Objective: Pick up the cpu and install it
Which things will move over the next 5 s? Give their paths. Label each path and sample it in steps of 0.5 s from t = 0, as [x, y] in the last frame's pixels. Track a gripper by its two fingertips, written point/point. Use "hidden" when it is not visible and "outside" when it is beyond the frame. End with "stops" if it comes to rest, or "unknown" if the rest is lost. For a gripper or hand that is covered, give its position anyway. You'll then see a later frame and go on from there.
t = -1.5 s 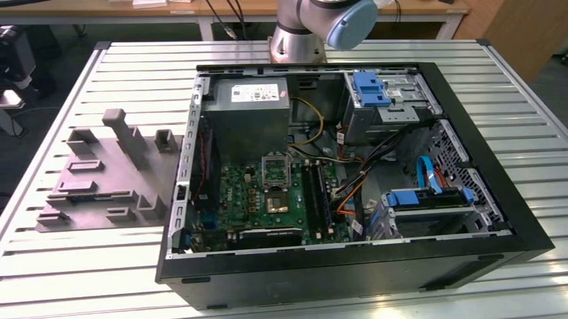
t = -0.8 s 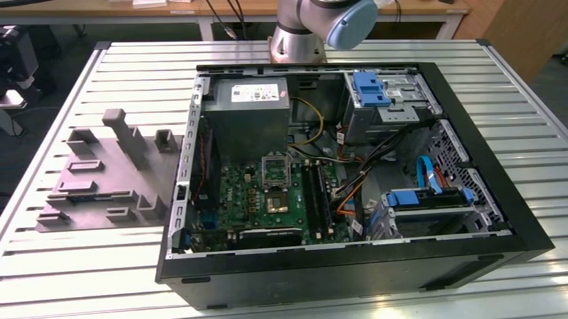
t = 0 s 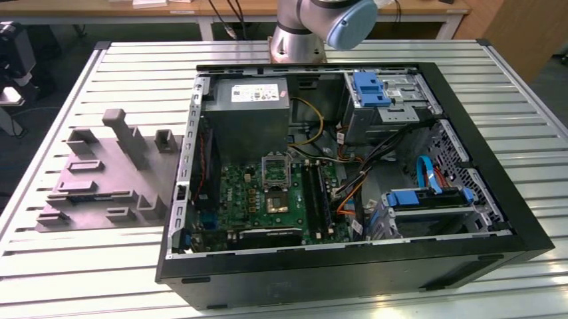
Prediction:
silver square CPU: [7, 96] [7, 95] [7, 94] [7, 94] [7, 93] [8, 93] [9, 93] [10, 93] [12, 93] [15, 93] [20, 93]
gripper: [33, 104]/[5, 106] [31, 102]/[3, 103] [31, 102]/[3, 103] [32, 102]/[4, 103] [33, 102]/[5, 103] [34, 101]/[6, 103] [35, 101]/[7, 103] [36, 101]/[8, 103] [38, 101]/[10, 102] [39, 101]/[11, 102] [46, 101]/[18, 102]

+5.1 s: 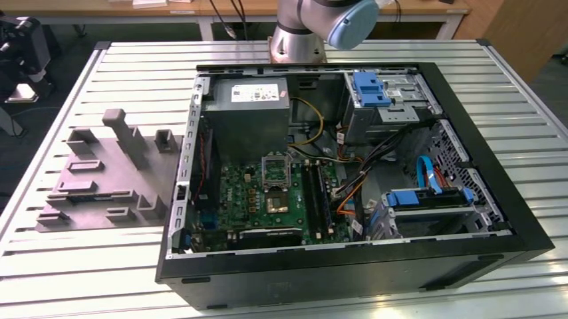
silver square CPU: [21, 93] [24, 93] [27, 93] [29, 93] [30, 93] [31, 93] [31, 93] [33, 93] stops
gripper: [46, 101]/[18, 102] [48, 101]/[20, 102] [52, 101]/[24, 102] [53, 100]/[25, 102] [54, 100]/[26, 102] [55, 100]/[27, 102] [55, 100]/[28, 102] [57, 100]/[29, 102] stops

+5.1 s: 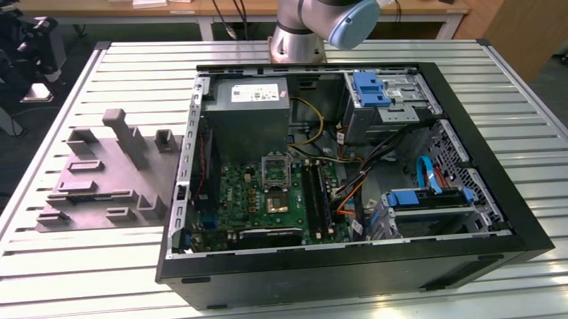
silver square CPU: [36, 93] [38, 93] [39, 93] [41, 92] [43, 92] [45, 92] [47, 92] [48, 92] stops
gripper: [60, 100]/[33, 101] [62, 100]/[34, 101] [63, 100]/[35, 101] [64, 100]/[37, 101] [66, 100]/[39, 101] [68, 100]/[41, 101] [70, 100]/[42, 101] [71, 100]/[44, 101] stops

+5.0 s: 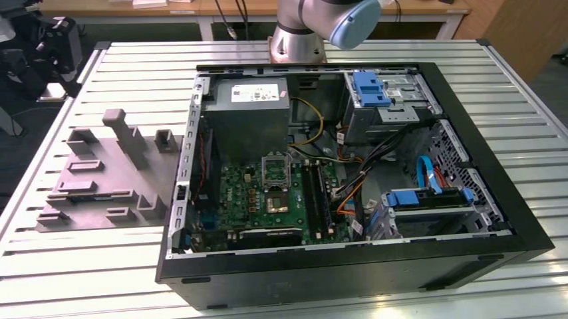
silver square CPU: [52, 92] [53, 92] [54, 92] [56, 92] [57, 92] [58, 92] [59, 92] [60, 92] stops
gripper: [75, 99]/[48, 101] [76, 99]/[49, 100] [78, 99]/[50, 100] [79, 99]/[51, 100] [80, 99]/[52, 100] [81, 99]/[53, 100] [82, 99]/[54, 100] [83, 99]/[56, 100] stops

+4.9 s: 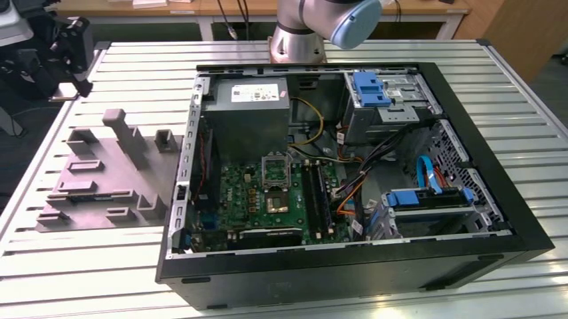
silver square CPU: [64, 92] [65, 92] [66, 92] [67, 92] [68, 92] [70, 91] [71, 91] [72, 91] [74, 91] stops
gripper: [87, 99]/[59, 100] [88, 99]/[60, 100] [89, 99]/[61, 100] [90, 99]/[62, 100] [91, 99]/[63, 100] [92, 99]/[64, 100] [93, 98]/[65, 100] [94, 98]/[67, 100] [95, 98]/[67, 100] stops

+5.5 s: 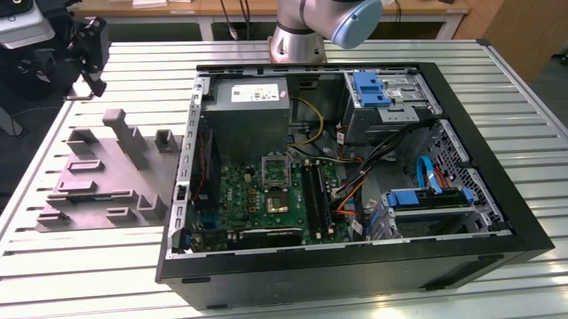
silver square CPU: [79, 91] [81, 91] [82, 91] [84, 91] [85, 91] [87, 91] [89, 91] [90, 91] stops
gripper: [100, 98]/[73, 99] [102, 98]/[74, 99] [104, 98]/[76, 99] [105, 98]/[77, 99] [107, 98]/[79, 99] [108, 98]/[81, 99] [110, 98]/[83, 99] [112, 98]/[84, 99] stops

